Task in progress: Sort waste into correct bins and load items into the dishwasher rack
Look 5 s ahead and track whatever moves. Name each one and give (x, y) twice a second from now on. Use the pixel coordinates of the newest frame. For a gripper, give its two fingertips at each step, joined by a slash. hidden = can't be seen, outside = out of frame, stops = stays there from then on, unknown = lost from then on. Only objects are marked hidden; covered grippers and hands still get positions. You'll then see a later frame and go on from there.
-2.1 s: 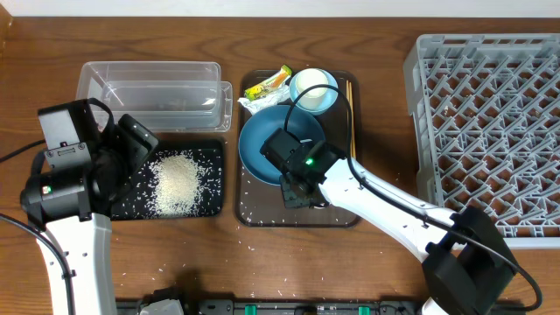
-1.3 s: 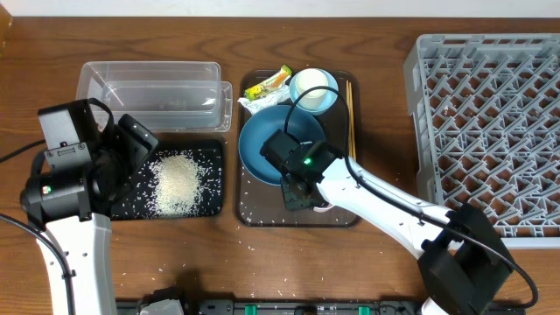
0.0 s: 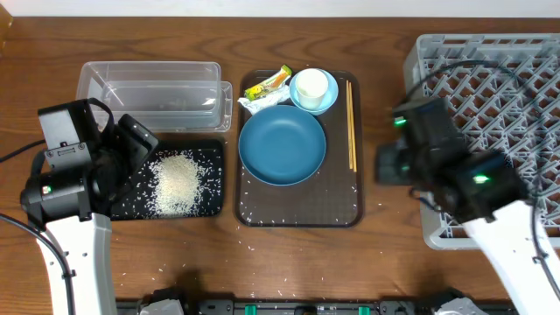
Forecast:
pink cup: hidden (472, 134) (542, 94) (558, 68) (558, 90) (555, 101) stops
robot's right gripper: (388, 155)/(388, 155) (473, 123)/(473, 123) (554, 90)/(554, 90) outside outside outside outside outside (550, 32)/(534, 42) (545, 22)/(527, 27) outside

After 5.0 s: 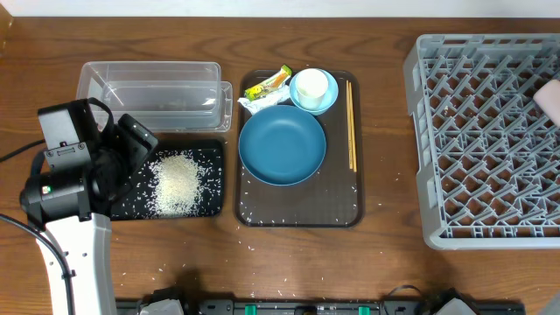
pink cup: (555, 103) hidden hidden hidden (555, 103) (555, 103) (553, 103) (544, 103) (542, 105) hidden (558, 89)
robot's right gripper: outside (539, 86)/(551, 126) (523, 87)/(549, 116) (545, 73)/outside outside outside outside (556, 93)/outside outside outside outside

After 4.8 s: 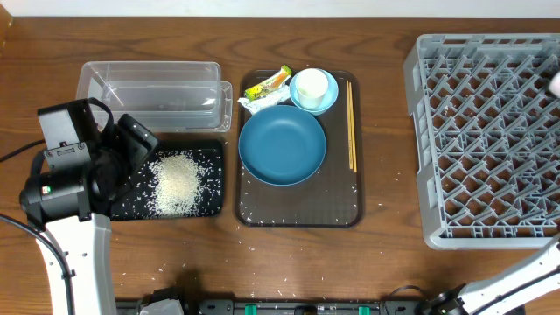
pink cup: (558, 86) (558, 94) (558, 102) (558, 119) (557, 125) hidden hidden hidden (557, 125) stops
robot's right gripper: outside outside outside outside outside (476, 86)/(505, 114) (386, 110)/(425, 114) (349, 112)/(389, 104) (315, 118)/(344, 113) (296, 137)/(334, 132) (276, 147)/(311, 142)

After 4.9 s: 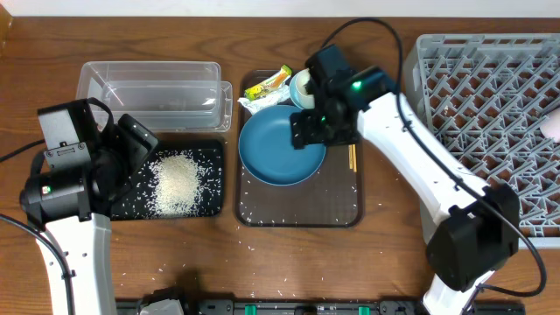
large dark blue bowl: (282, 145) (282, 145) (282, 145) (282, 146) (281, 148) (281, 151) (282, 153) (288, 144) (349, 114) (411, 85) (442, 55)
robot's right gripper: (290, 142)/(326, 139) (241, 172)/(278, 155) (248, 180)/(273, 164) (246, 191)/(265, 178) (252, 192)/(265, 184) (256, 191)/(260, 188) (252, 186)/(252, 186) (243, 161)/(243, 161) (277, 128)/(277, 128) (366, 81)/(366, 81) (469, 48)/(469, 48)

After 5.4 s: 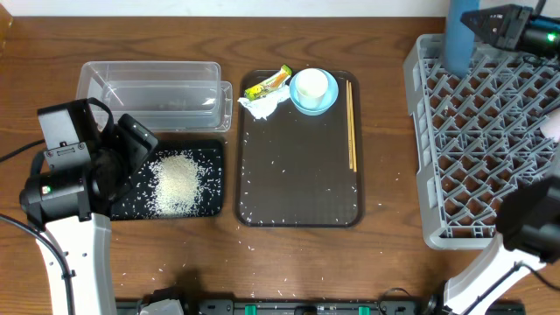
large dark blue bowl: (460, 31) (447, 31) (448, 46) (460, 66) (467, 88) (471, 102) stops
robot's right gripper: (463, 14)/(463, 14) (454, 13)/(454, 13) (462, 28)/(462, 28) (487, 43)/(488, 55) (540, 41)/(557, 76) (535, 48)/outside (416, 83)/(456, 91) (326, 126)/(364, 112) (320, 136)/(359, 121) stops

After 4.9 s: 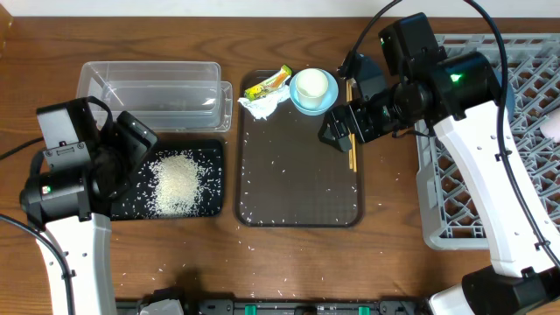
robot's left gripper: (117, 163)/(145, 128) (121, 164)/(148, 128) (171, 148)/(199, 120) (219, 132)/(258, 121) (222, 118)/(260, 109) (204, 116)/(243, 105) (157, 115)/(194, 95) (114, 131)/(149, 104) stops
robot's right gripper: (321, 136)/(360, 120) (321, 136)/(360, 120) (321, 136)/(360, 120) (321, 136)/(360, 120) (321, 136)/(360, 120) (321, 136)/(360, 120) (321, 136)/(360, 120) (321, 136)/(360, 120) (314, 118)/(352, 101) (288, 84)/(324, 61) (281, 71)/(316, 66)

